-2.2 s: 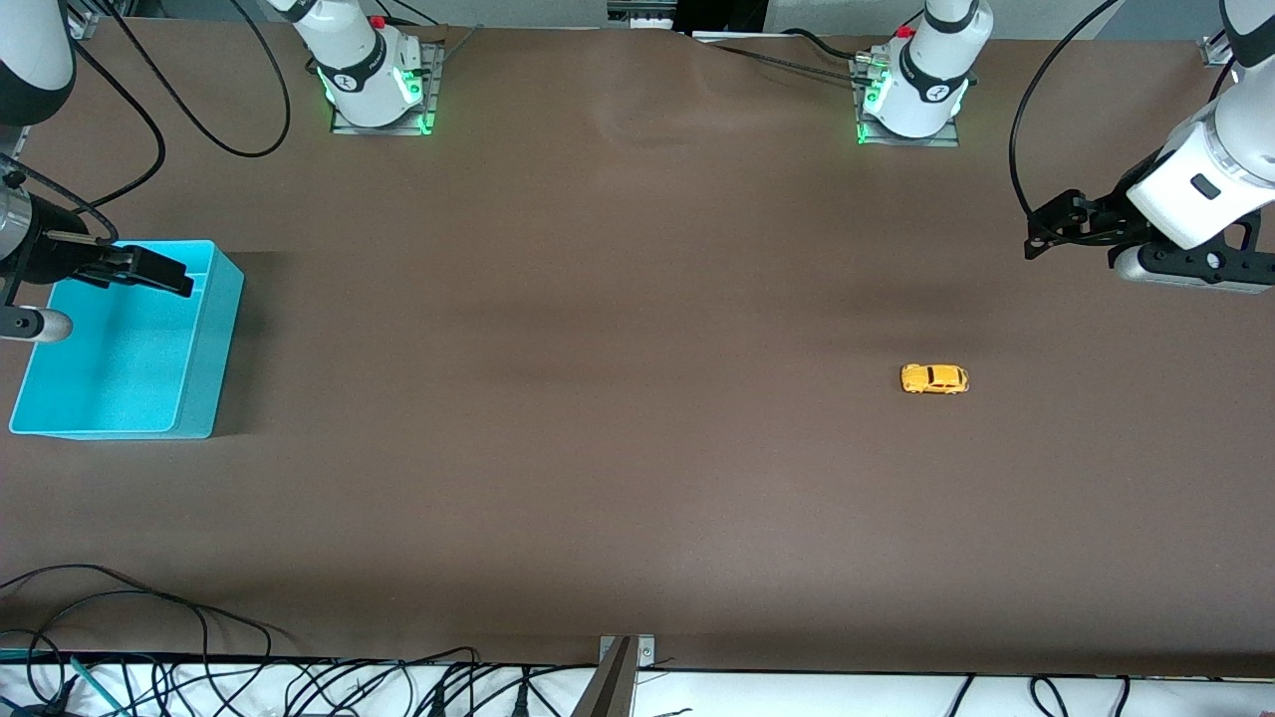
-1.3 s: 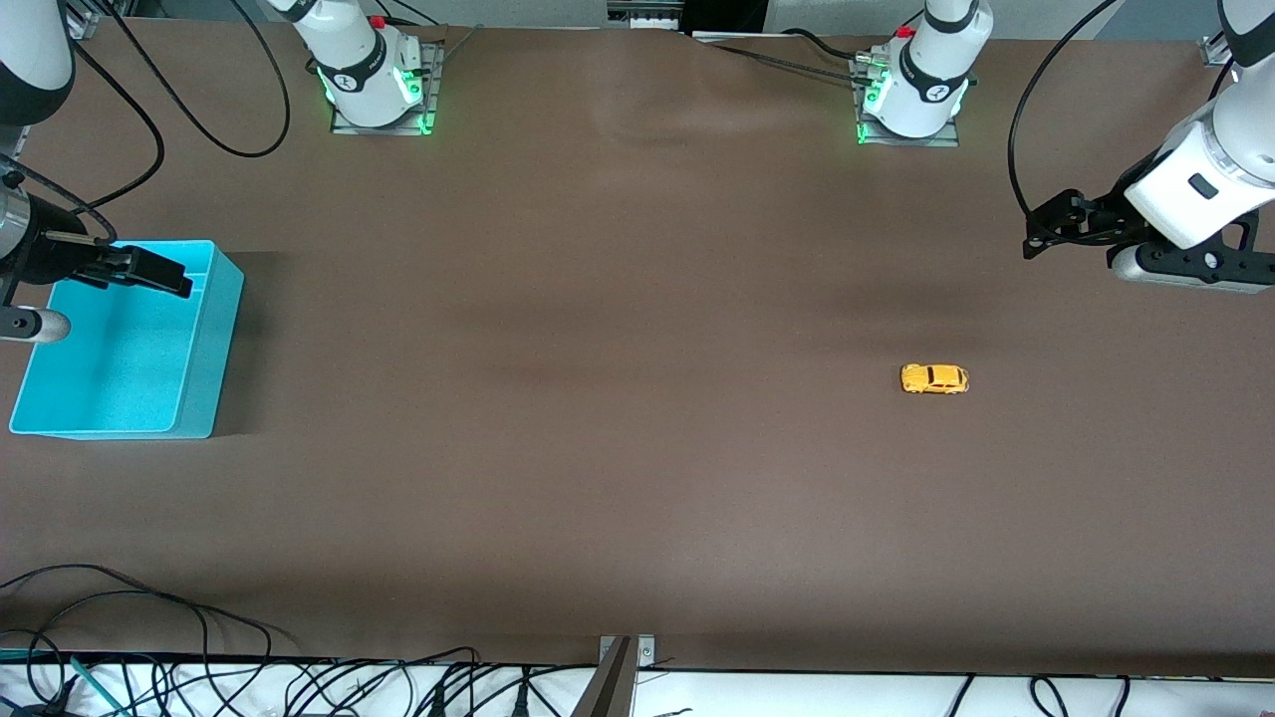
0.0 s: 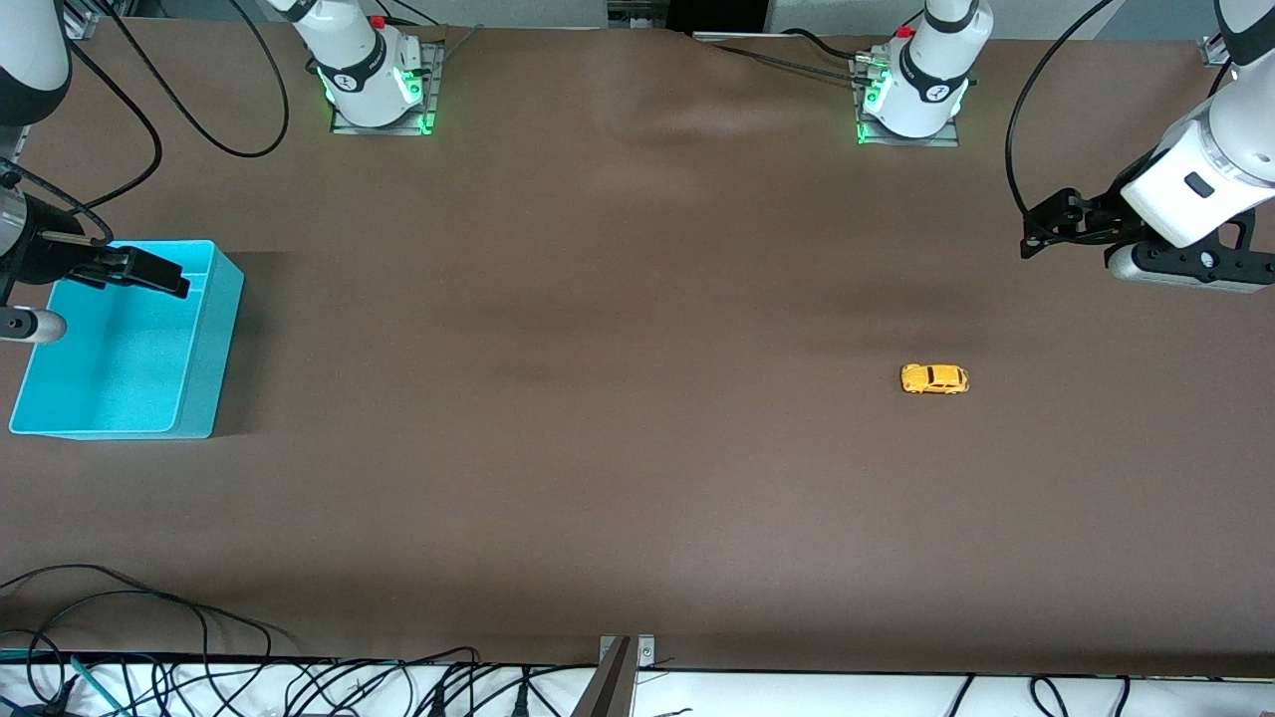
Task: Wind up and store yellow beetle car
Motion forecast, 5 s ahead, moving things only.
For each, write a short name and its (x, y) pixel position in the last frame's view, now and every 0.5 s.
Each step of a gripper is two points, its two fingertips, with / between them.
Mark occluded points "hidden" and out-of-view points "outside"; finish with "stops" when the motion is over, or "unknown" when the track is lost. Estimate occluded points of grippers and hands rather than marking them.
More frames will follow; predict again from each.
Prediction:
robot's left gripper: (1026, 250)/(1103, 259) (1019, 248)/(1096, 258) (1019, 248)/(1096, 258) (1019, 248)/(1096, 258) (1019, 248)/(1096, 258) (1013, 253)/(1087, 271) (1007, 283)/(1068, 321) (986, 336)/(1021, 388) (960, 358)/(974, 412) (946, 353)/(953, 403) (940, 358)/(946, 396)

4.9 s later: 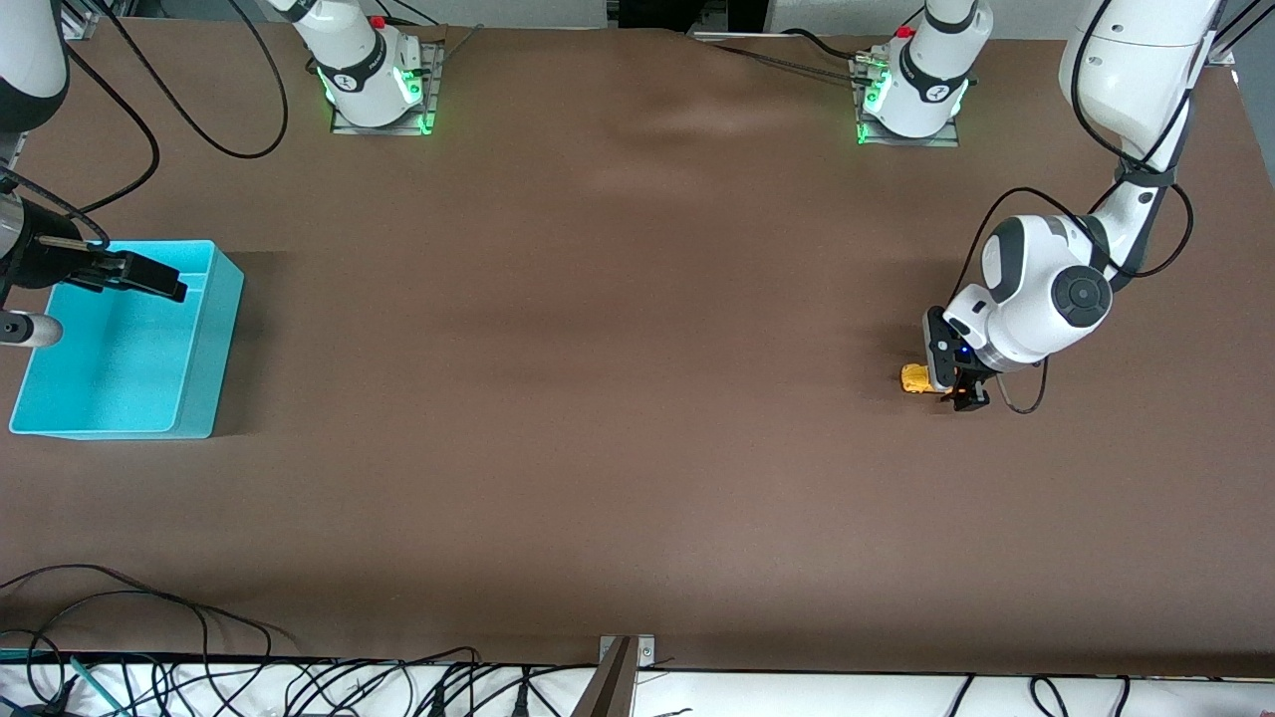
yellow beetle toy car: (934, 378) (934, 378) (945, 378) (995, 379) (1035, 380) (1062, 380) (1044, 379) (1026, 379) (850, 381) (582, 384) (314, 388)
robot's left gripper: (941, 355)/(948, 399) (938, 366)/(942, 390) (941, 366)/(945, 390) (1010, 367)/(1015, 390) (1064, 370)/(1067, 393) (1075, 371)/(1079, 395) (1081, 372)/(1085, 395) (1079, 368)/(1085, 403) (1117, 337)/(1126, 392) (1142, 315)/(1162, 373) (1122, 319)/(1159, 377)

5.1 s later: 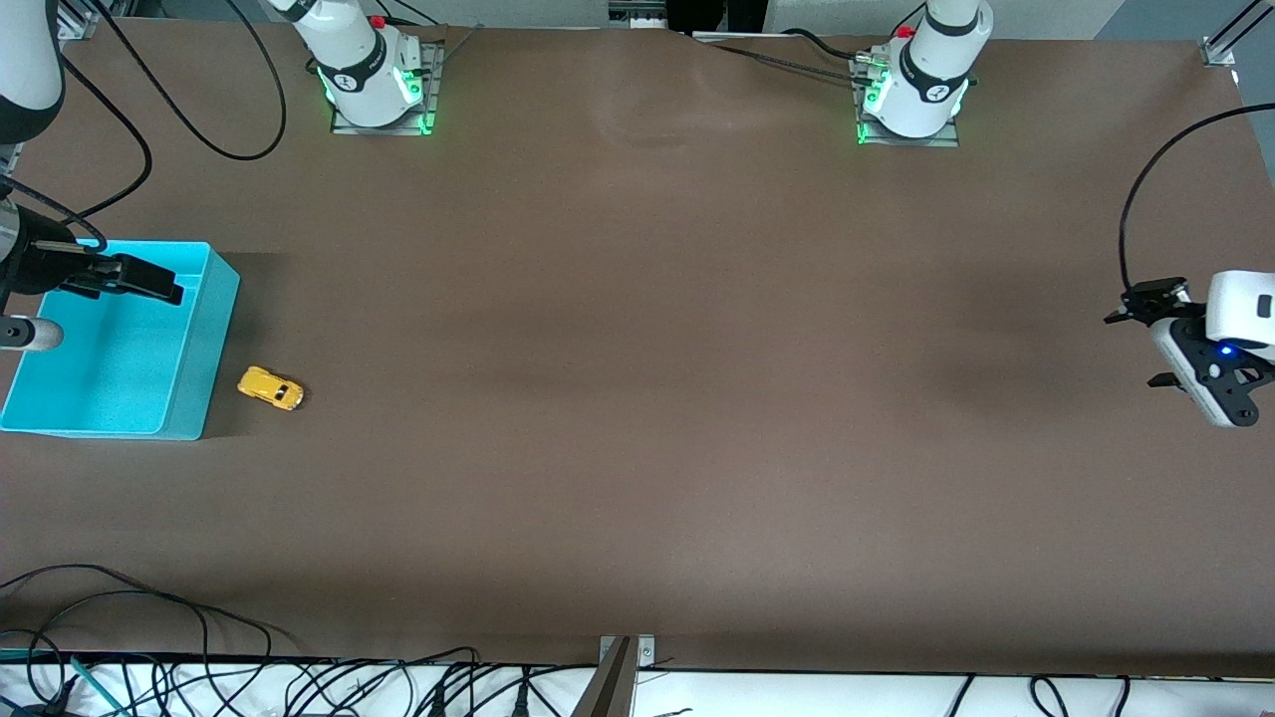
yellow beetle toy car: (273, 388) (273, 388) (273, 388) (273, 388) (273, 388) (273, 388) (273, 388) (272, 391) (260, 395) (204, 372) (89, 331)
robot's left gripper: (1113, 319)/(1153, 377) (1029, 301)/(1091, 345) (1020, 281)/(1095, 308) (1016, 253)/(1093, 268) (1015, 253)/(1092, 268) (1023, 255)/(1103, 269) stops
robot's right gripper: (100, 291)/(174, 296) (99, 303)/(171, 289) (140, 358)/(196, 319) (172, 389)/(212, 342) (227, 418)/(254, 369) (236, 422)/(263, 374) (246, 420)/(272, 373) (259, 412)/(279, 380) (258, 410)/(273, 388) (203, 382)/(220, 355) (82, 343)/(99, 315)

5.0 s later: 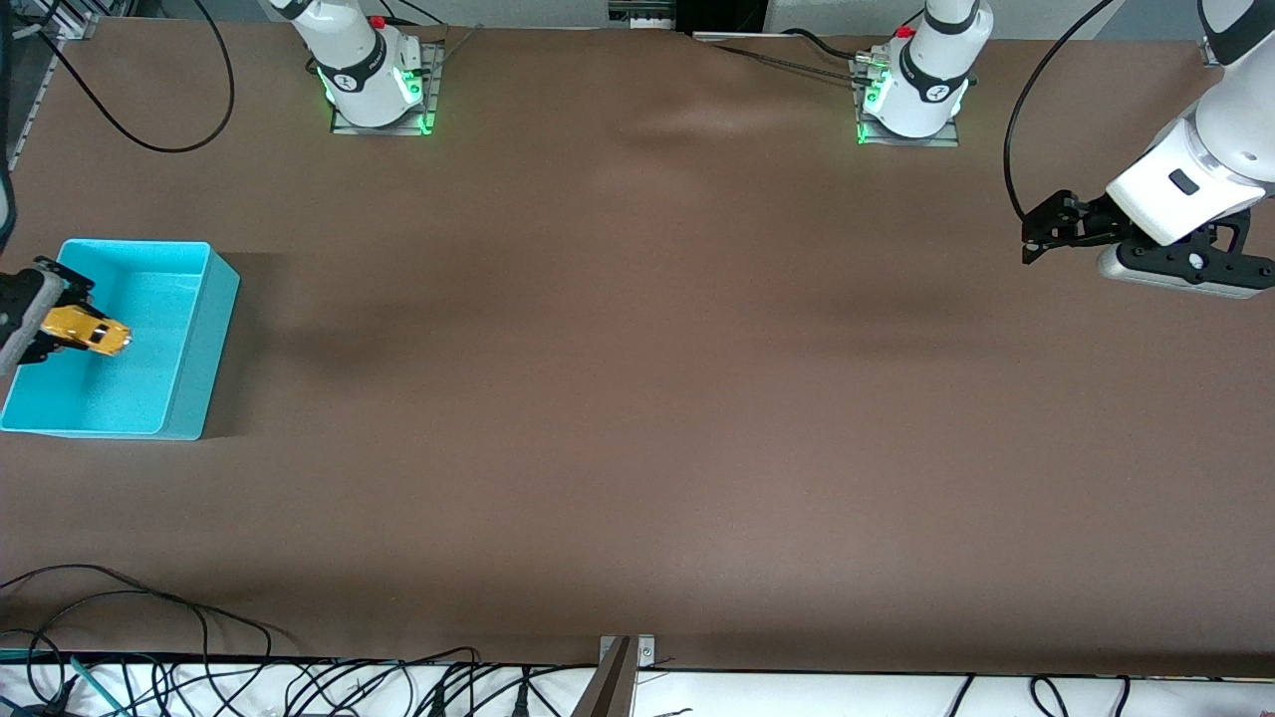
yellow beetle toy car: (88, 331) (112, 335) (132, 339) (145, 347) stops
robot's right gripper: (85, 343)/(103, 315) (104, 347)/(118, 321) (125, 349)/(138, 325) (142, 355)/(153, 332) (144, 356)/(155, 332) (139, 361)/(153, 332) (92, 389)/(121, 339) (35, 353)/(86, 301) (30, 310)/(92, 267) (46, 278)/(113, 249) (30, 243)/(113, 229)

